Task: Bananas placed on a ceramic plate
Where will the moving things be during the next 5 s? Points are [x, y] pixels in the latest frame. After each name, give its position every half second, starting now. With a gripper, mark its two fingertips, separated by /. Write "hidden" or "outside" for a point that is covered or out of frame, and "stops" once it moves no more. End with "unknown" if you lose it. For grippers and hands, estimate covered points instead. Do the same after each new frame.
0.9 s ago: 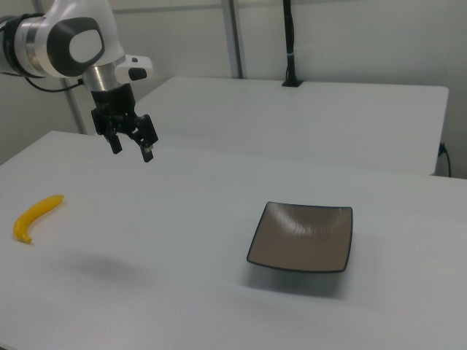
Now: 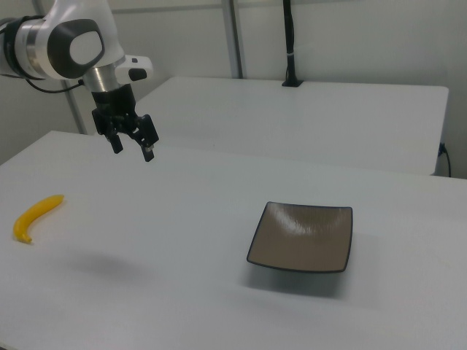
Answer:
yellow banana: [34, 214] [34, 214] [34, 214] [34, 214] [34, 214] [34, 214] [36, 211] [38, 207] [50, 201] [85, 190] [121, 179]
gripper: [150, 159]/[121, 152] [147, 167]/[119, 160] [123, 174]/[95, 166] [77, 177]/[48, 169] [51, 190]/[23, 182] [39, 207]/[12, 199] [40, 225]/[14, 219] [32, 223]/[23, 221] [39, 209]/[31, 207] [67, 198]/[58, 197] [116, 190]/[108, 191]

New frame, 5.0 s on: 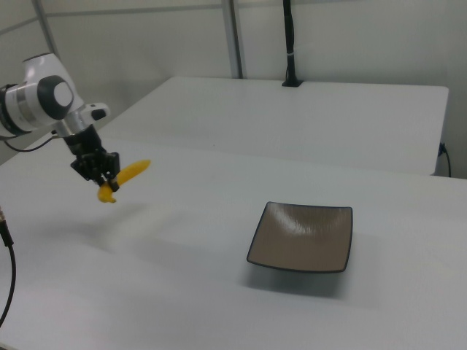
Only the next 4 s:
yellow banana: [120, 179] [171, 182] [230, 186] [259, 200] [276, 218] [294, 235] stops
gripper: [116, 190]/[107, 191] [169, 193]/[159, 194] [227, 198]/[217, 199] [271, 204]/[260, 203] [287, 207]/[257, 202] [273, 209]/[243, 198] [216, 178]/[187, 167] [168, 153]/[136, 146] [153, 161]/[122, 155]

